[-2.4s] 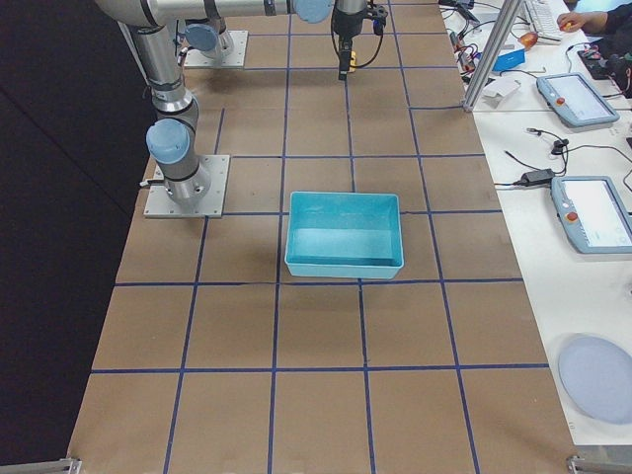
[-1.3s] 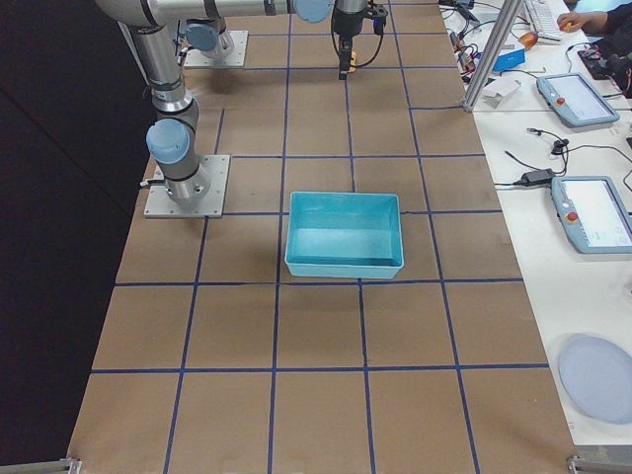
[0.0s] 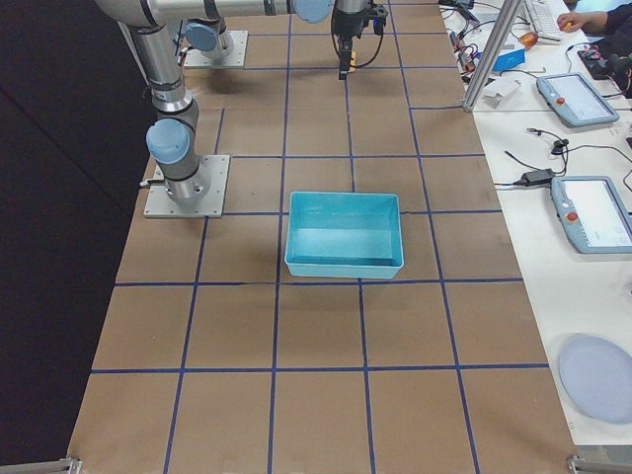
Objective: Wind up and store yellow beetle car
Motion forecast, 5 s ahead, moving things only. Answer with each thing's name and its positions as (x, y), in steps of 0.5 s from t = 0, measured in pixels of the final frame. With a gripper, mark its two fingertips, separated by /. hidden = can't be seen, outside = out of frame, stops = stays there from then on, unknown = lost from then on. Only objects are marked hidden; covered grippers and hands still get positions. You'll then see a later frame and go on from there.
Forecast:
robot's left gripper: (357, 37)/(339, 42) (358, 51)/(338, 52) (359, 57)/(339, 56) (358, 57)/(340, 57) (354, 57)/(345, 56) stops

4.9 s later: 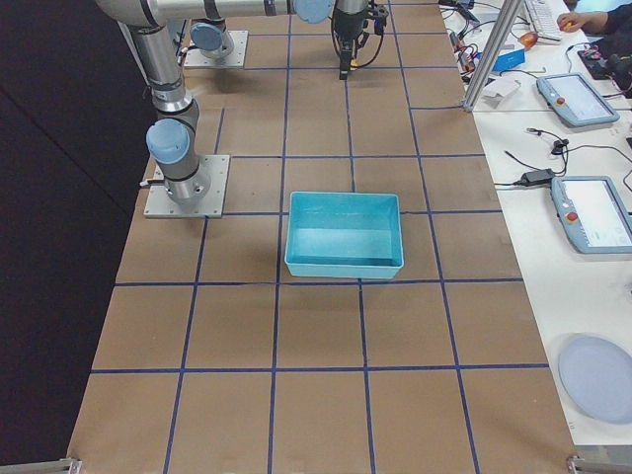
robot's left gripper: (353, 57)/(345, 57) (353, 53)/(345, 53) (353, 52)/(345, 52) (353, 50)/(345, 51) (352, 50)/(344, 50) (352, 48)/(344, 48) (349, 48)/(341, 48) stops

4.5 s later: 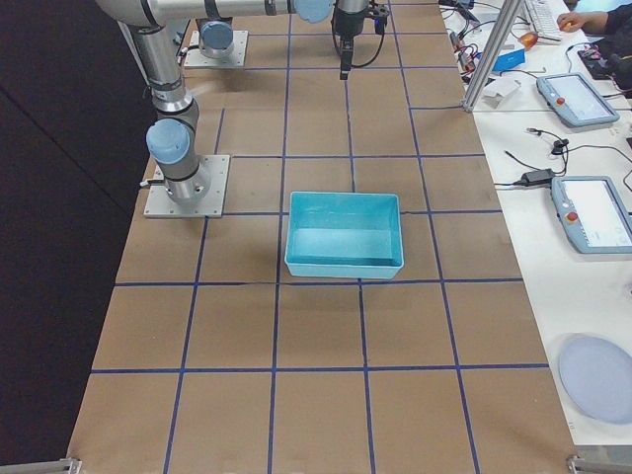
yellow beetle toy car: hidden hidden hidden hidden hidden hidden hidden hidden (350, 96) (359, 152) (365, 186)
robot's left gripper: (349, 44)/(340, 44) (348, 43)/(340, 43) (348, 42)/(340, 42) (348, 41)/(340, 41) (346, 38)/(339, 38) (345, 36)/(337, 36) (347, 34)/(336, 34) (352, 29)/(333, 30) (351, 15)/(333, 18) (349, 0)/(333, 6) outside/(331, 3)

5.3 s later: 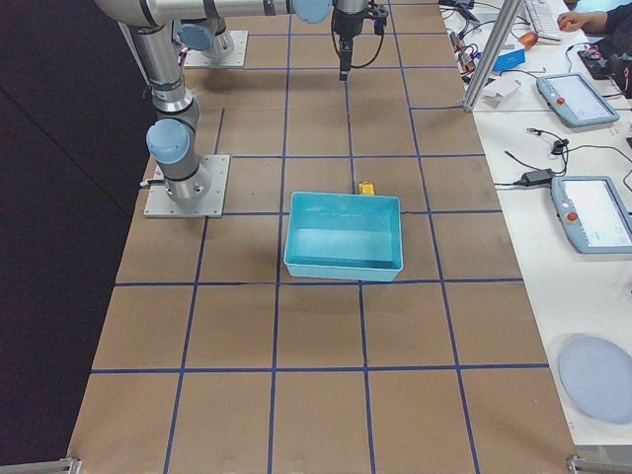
yellow beetle toy car: (366, 195) (366, 195) (366, 195) (366, 195) (366, 195) (366, 195) (366, 195) (366, 195) (366, 195) (366, 195) (373, 179)
robot's left gripper: outside/(332, 5) outside stops
robot's right gripper: (343, 60)/(342, 79) (340, 63)/(348, 82) (341, 79)/(361, 95) (343, 90)/(366, 105) (346, 103)/(372, 115) (352, 139)/(379, 148) (353, 172)/(380, 174) (352, 186)/(379, 186) (352, 191)/(375, 191) (358, 193)/(370, 192) (366, 175)/(379, 174)

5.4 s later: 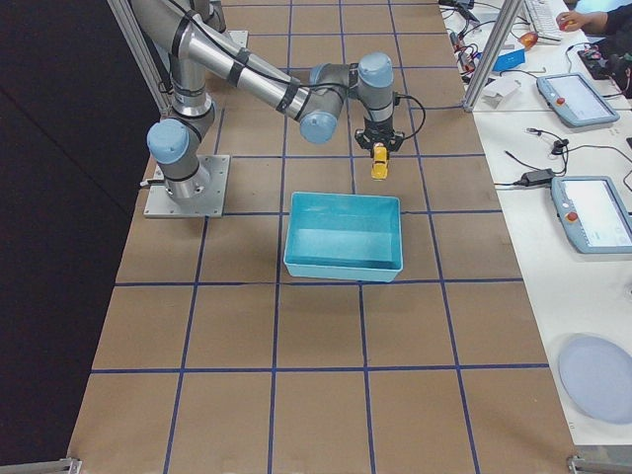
yellow beetle toy car: (379, 162) (359, 189) (339, 216) (327, 234) (325, 242) stops
robot's right gripper: (374, 156)/(387, 157) (367, 176)/(379, 183) (341, 204)/(345, 216) (329, 229)/(326, 241) (329, 234)/(325, 246) (332, 236)/(328, 248) (347, 212)/(342, 236) (363, 139)/(365, 162) (360, 65)/(366, 85) (344, 52)/(349, 71) (341, 52)/(343, 72)

